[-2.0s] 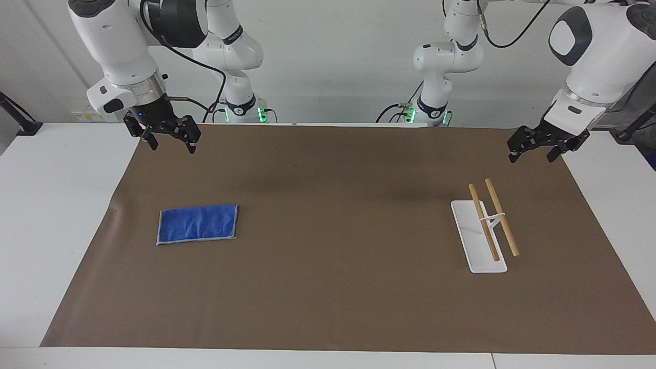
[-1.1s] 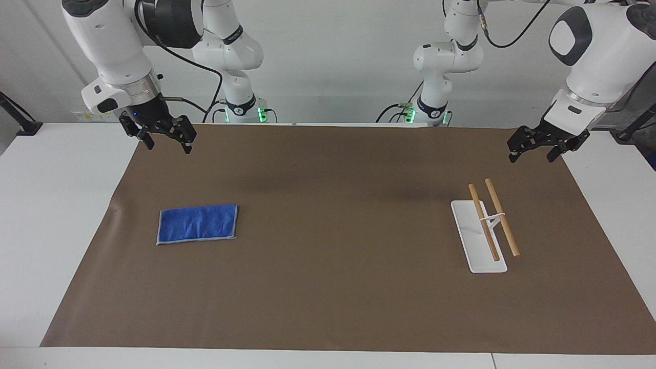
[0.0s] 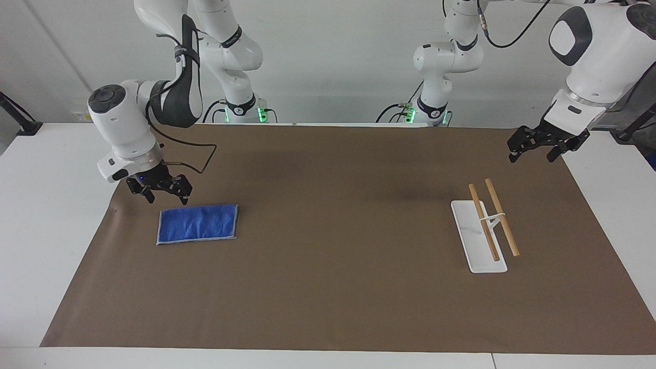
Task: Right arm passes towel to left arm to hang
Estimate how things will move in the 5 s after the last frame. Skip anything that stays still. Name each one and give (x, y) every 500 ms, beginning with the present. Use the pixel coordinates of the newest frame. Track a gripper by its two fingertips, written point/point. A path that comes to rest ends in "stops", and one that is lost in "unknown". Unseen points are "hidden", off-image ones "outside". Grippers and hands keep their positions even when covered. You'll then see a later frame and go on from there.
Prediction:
blue towel: (198, 223) (198, 223) (198, 223) (198, 223) (199, 225) (208, 227) (241, 227) (293, 219) (339, 208) (367, 199) (378, 191)
robot's left gripper: (514, 160)/(549, 159) (514, 160)/(549, 159) (514, 160)/(549, 159) (514, 160)/(549, 159) (514, 160)/(549, 159) (515, 161)/(551, 160) (519, 165)/(553, 164) (513, 171)/(539, 169) (501, 180)/(510, 170) (456, 185)/(455, 170) (432, 189)/(423, 171)
robot's right gripper: (154, 202)/(185, 203) (168, 222)/(196, 223) (174, 228)/(201, 229) (176, 227)/(203, 228) (183, 229)/(196, 229) (195, 229)/(196, 229) (240, 224)/(241, 224) (289, 216)/(290, 216) (336, 208)/(336, 209) (363, 198)/(364, 198) (373, 193)/(374, 194)

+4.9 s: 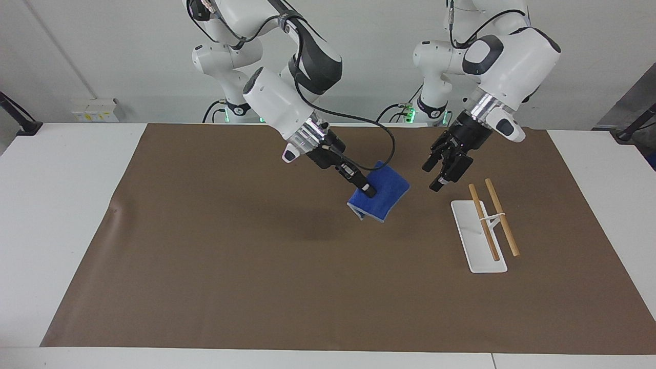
blue towel: (378, 192) (380, 190) (381, 189) (381, 190) (381, 190) (387, 202) (394, 209) (454, 215) (479, 214) (493, 213) (500, 216)
robot's left gripper: (434, 189)/(426, 171) (417, 193)/(407, 176) (412, 198)/(403, 182) (405, 198)/(403, 192) (406, 196)/(406, 196) (405, 197)/(405, 196) (409, 202)/(409, 202) (483, 213)/(483, 213) (504, 206)/(505, 206) (530, 202)/(530, 201) (541, 203)/(541, 202)
robot's right gripper: (373, 194)/(373, 194) (375, 192)/(375, 192) (375, 190)/(376, 191) (375, 191)/(375, 191) (374, 190)/(374, 191) (365, 185)/(373, 192) (313, 181)/(332, 191) (237, 173)/(262, 183) (190, 166)/(222, 173) (165, 146)/(198, 153) (163, 141)/(197, 148)

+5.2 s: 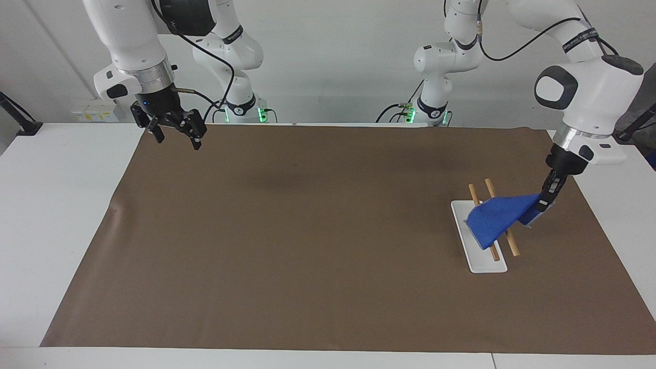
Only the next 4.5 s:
robot's left gripper: (540, 210)/(541, 209) (539, 227)/(539, 226) (539, 230)/(540, 225) (546, 231)/(549, 219) (549, 230)/(553, 218) (559, 217)/(567, 205) (548, 188)/(563, 177) (536, 149)/(561, 145) (532, 143)/(559, 140) (528, 147)/(564, 144)
robot's right gripper: (163, 142)/(197, 148) (154, 142)/(189, 147) (149, 138)/(185, 142) stops

